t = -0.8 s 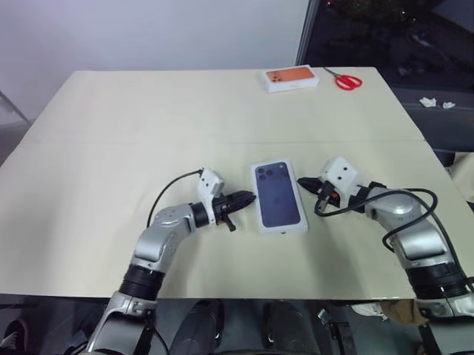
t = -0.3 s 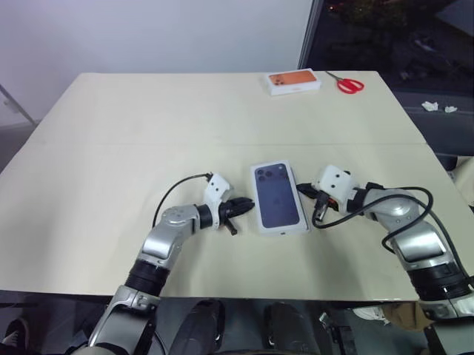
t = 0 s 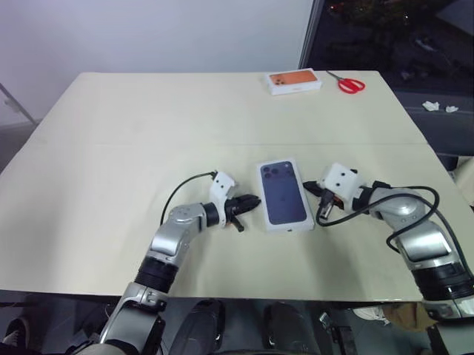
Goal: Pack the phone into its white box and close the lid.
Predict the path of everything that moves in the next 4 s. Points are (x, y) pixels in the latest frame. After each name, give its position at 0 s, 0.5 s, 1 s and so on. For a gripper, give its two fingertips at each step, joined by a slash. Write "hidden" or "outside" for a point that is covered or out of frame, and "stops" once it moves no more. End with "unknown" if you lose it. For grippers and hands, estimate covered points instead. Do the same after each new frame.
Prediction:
white box with blue phone picture: (285, 195) (288, 196) (290, 196) (292, 196) (292, 198) stops
left gripper: (260, 199)/(261, 201) (263, 200)/(264, 203) (266, 200)/(267, 202) (269, 200)/(269, 202) (268, 200)/(268, 202) (264, 198)/(265, 200) (262, 189)/(263, 192) (267, 179)/(269, 181) (271, 201)/(273, 203)
right gripper: (304, 183)/(303, 185) (307, 186)/(307, 188) (310, 186)/(309, 188) (312, 188)/(312, 190) (312, 196)/(311, 198) (306, 201)/(306, 203) (301, 182)/(300, 184) (296, 180)/(295, 182) (297, 205)/(296, 207)

